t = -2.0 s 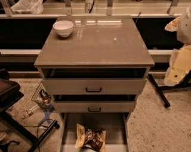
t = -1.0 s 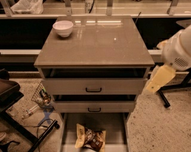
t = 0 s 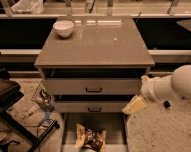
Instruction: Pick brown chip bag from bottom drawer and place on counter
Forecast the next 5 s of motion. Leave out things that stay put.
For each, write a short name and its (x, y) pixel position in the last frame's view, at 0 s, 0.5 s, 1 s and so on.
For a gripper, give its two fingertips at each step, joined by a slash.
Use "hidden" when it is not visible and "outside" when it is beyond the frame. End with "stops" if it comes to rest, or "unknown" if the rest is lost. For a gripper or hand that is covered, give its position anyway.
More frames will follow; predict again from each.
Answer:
white robot gripper with tan fingers: (124, 112)/(142, 77) (116, 116)/(134, 83) (114, 120)/(132, 88) (108, 134)/(124, 103) (101, 142)/(116, 113) (95, 146)/(109, 118) (93, 146)/(107, 118) (87, 143)/(98, 118) (84, 140)/(93, 118) (85, 137)/(93, 119) (84, 136)/(89, 125)

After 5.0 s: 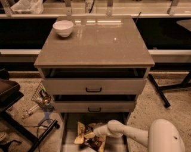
brown chip bag: (91, 137) (92, 137) (92, 136) (93, 132) (98, 124) (105, 120) (110, 115) (109, 113) (111, 108) (116, 100) (123, 89)
white robot gripper with tan fingers: (84, 136)/(89, 125) (85, 133)/(88, 128) (86, 131)/(88, 128) (89, 128)/(90, 125) (97, 122)/(98, 119) (104, 117)/(105, 114) (109, 112)/(110, 108) (109, 110)/(110, 107) (110, 104)/(112, 100) (114, 95)/(116, 92) (121, 83)/(122, 80)

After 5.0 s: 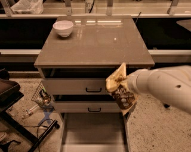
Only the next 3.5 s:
brown chip bag: (123, 89) (130, 70) (133, 60) (130, 45) (126, 29) (123, 17) (122, 8) (120, 11)
white robot gripper with tan fingers: (121, 83)/(122, 80) (128, 61)/(129, 58) (132, 51)/(134, 47) (127, 33)/(129, 29) (122, 15)/(124, 12) (119, 4)/(121, 0) outside outside

